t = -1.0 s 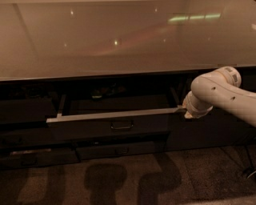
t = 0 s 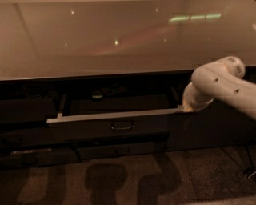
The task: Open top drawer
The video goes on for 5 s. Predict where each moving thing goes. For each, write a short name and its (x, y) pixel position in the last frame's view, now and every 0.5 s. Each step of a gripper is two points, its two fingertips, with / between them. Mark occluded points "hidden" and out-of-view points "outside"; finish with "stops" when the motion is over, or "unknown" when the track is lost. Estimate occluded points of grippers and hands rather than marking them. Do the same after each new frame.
dark drawer with metal handle: (119, 111) (119, 111) (119, 111) (119, 111) (119, 111) (119, 111) (119, 112) (119, 115) (120, 120) (121, 129) (122, 139)
green chip bag: (108, 88) (108, 88) (108, 88) (108, 88) (108, 88) (108, 89) (108, 90) (107, 93) (107, 98) (107, 107) (107, 119)
robot gripper: (183, 103)/(185, 111) (184, 93)/(187, 99) (183, 92)/(185, 98) (162, 94)/(164, 98) (158, 98)/(160, 102) (161, 104)/(163, 107) (161, 108)/(164, 111) (162, 111)/(166, 116) (163, 117)/(172, 126) (157, 115)/(174, 138) (156, 120)/(181, 154)

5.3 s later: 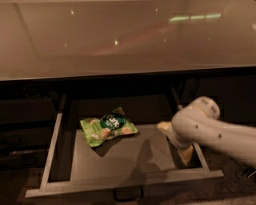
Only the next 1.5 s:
dark drawer with metal handle: (123, 147) (124, 150) (124, 153) (124, 153)
green chip bag: (108, 128) (108, 132) (108, 135) (108, 135)
robot gripper: (157, 126)/(187, 165) (159, 134)/(189, 174) (162, 143)/(192, 182) (158, 135)/(189, 177)

